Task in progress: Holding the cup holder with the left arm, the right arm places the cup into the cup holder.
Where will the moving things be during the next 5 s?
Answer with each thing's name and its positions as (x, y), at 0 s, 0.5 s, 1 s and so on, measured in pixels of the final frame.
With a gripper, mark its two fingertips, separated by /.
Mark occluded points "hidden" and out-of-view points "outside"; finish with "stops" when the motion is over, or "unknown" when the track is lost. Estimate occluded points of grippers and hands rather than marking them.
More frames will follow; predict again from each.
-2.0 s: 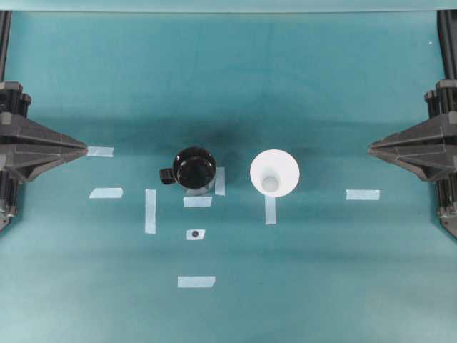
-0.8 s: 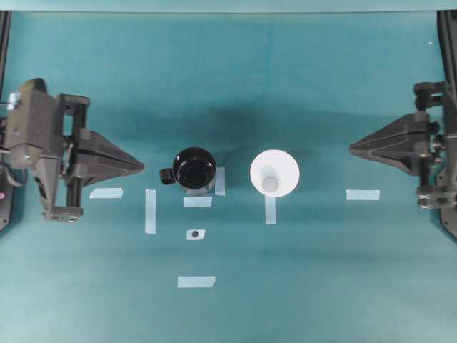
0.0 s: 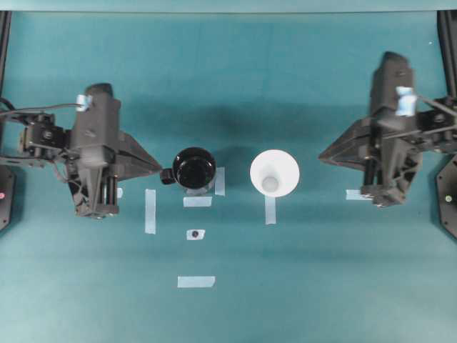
robot's left gripper: (162, 168)/(162, 170) (163, 170)/(163, 172) (167, 164)/(167, 166) (169, 169)/(169, 171) (172, 167)/(172, 168) (178, 155)/(177, 178) (177, 149)/(178, 192) (174, 152)/(177, 193) (176, 150)/(179, 190) (172, 152)/(175, 190) (171, 152)/(174, 191)
robot's right gripper: (322, 159)/(322, 158) (305, 158)/(305, 157) (290, 153)/(290, 152) (284, 149)/(284, 148) (280, 150)/(281, 145) (274, 169)/(285, 128) stops

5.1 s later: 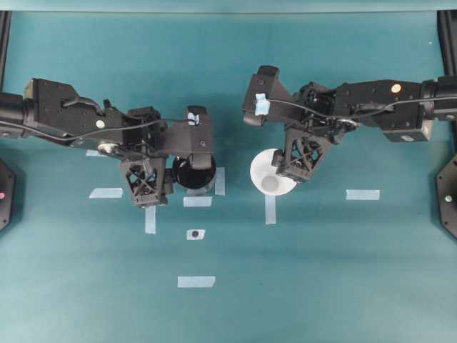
black cup holder with handle: (193, 171) (193, 171) (193, 171) (193, 170) (195, 168) (195, 168) (198, 166) (204, 163) (212, 162) (225, 162) (238, 162)
white paper cup: (274, 172) (273, 173) (273, 173) (273, 172) (273, 173) (270, 180) (271, 179) (274, 175) (277, 166) (272, 156) (268, 147)
robot's left gripper: (171, 153)/(174, 191) (170, 153)/(173, 191) (173, 153)/(176, 190) (175, 154)/(177, 188) (177, 165)/(178, 175) (177, 165)/(178, 175) (179, 163)/(180, 173) (186, 160)/(187, 170) (193, 161)/(194, 172) (206, 158)/(207, 169) (223, 160)/(223, 170)
robot's right gripper: (274, 166)/(286, 128) (272, 170)/(283, 132) (271, 173)/(282, 135) (271, 173)/(282, 135) (272, 162)/(273, 158) (268, 166)/(268, 165) (268, 166)/(269, 165) (273, 160)/(273, 158) (275, 151)/(276, 150) (270, 137)/(271, 135) (265, 127)/(265, 125)

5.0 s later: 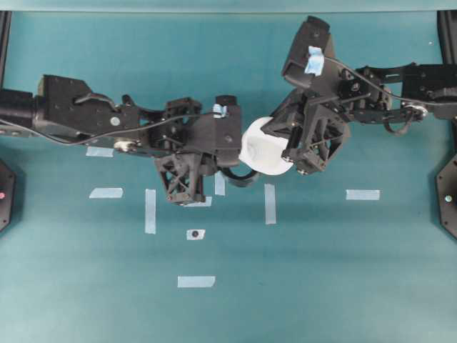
black cup holder with handle: (238, 162) (244, 163) (246, 164) (248, 165) (248, 166) (248, 166) (248, 161) (246, 163) (246, 170) (246, 172) (243, 176)
white paper cup: (268, 146) (270, 151) (264, 156) (259, 160) (258, 161) (257, 161) (257, 156) (255, 160) (254, 167) (255, 168) (251, 171)
robot's left gripper: (223, 160)/(223, 171) (233, 159)/(233, 169) (234, 159)/(234, 170) (235, 162)/(235, 172) (235, 162)/(235, 172) (235, 162)/(234, 173) (234, 161)/(234, 171) (231, 166)/(231, 177) (232, 167)/(231, 178) (234, 168)/(234, 179) (229, 174)/(229, 184)
robot's right gripper: (265, 127)/(265, 126) (268, 132)/(269, 130) (264, 140)/(265, 139) (258, 145)/(259, 143) (256, 147)/(257, 145) (253, 152)/(258, 141) (244, 169)/(261, 133) (244, 164)/(262, 128) (247, 158)/(264, 121) (261, 163)/(277, 124) (271, 165)/(286, 126)

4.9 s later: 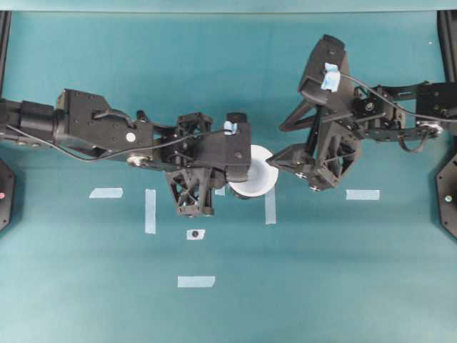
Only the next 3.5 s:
white paper cup: (252, 171) (246, 173) (241, 174) stops
robot's left gripper: (231, 173)/(231, 184) (225, 176)/(225, 186) (222, 179)/(222, 188) (222, 179)/(222, 189) (221, 165)/(221, 205) (219, 160)/(219, 201) (209, 155)/(209, 198) (204, 152)/(204, 196)
robot's right gripper: (268, 164)/(284, 125) (277, 170)/(292, 131) (279, 171)/(293, 132) (279, 171)/(294, 132) (280, 174)/(294, 134) (280, 176)/(293, 136) (284, 180)/(297, 140) (289, 180)/(302, 140)

